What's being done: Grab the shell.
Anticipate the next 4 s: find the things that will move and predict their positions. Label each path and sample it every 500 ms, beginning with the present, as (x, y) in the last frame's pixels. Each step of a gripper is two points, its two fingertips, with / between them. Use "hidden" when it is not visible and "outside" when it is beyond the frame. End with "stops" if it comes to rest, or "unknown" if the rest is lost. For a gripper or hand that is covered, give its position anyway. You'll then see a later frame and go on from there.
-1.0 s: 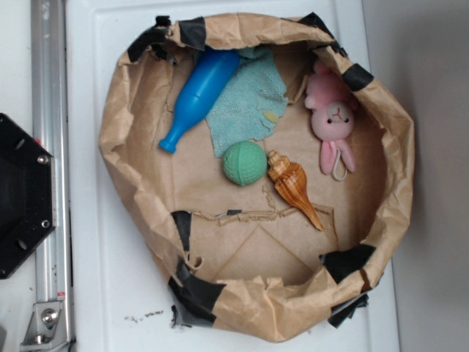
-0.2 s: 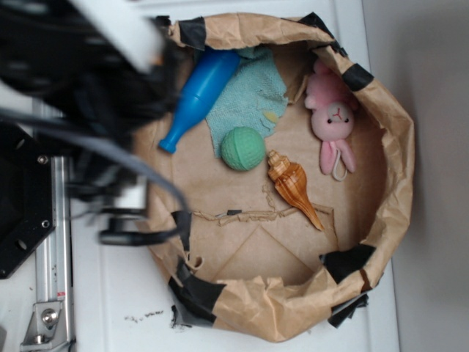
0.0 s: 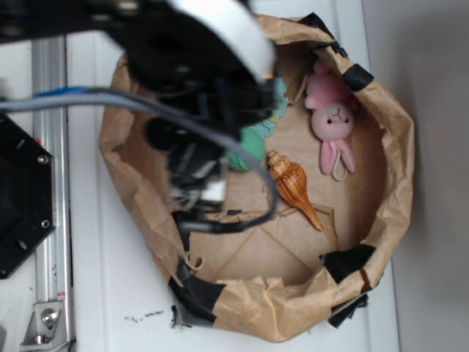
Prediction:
orange spiral shell: (293, 186) (293, 186) (293, 186) (289, 193) (287, 194) (287, 194) (286, 194) (284, 193) (282, 192)
green ball: (243, 148) (243, 148) (241, 149) (225, 157) hidden hidden (221, 162) hidden hidden
robot's right gripper: (231, 89)/(223, 175) (289, 135)/(273, 202) (298, 137)/(279, 195) (271, 138)/(271, 178) (239, 115)/(251, 139) (255, 119)/(261, 176) (294, 160)/(283, 223) (290, 171)/(282, 218) (276, 161)/(283, 207)

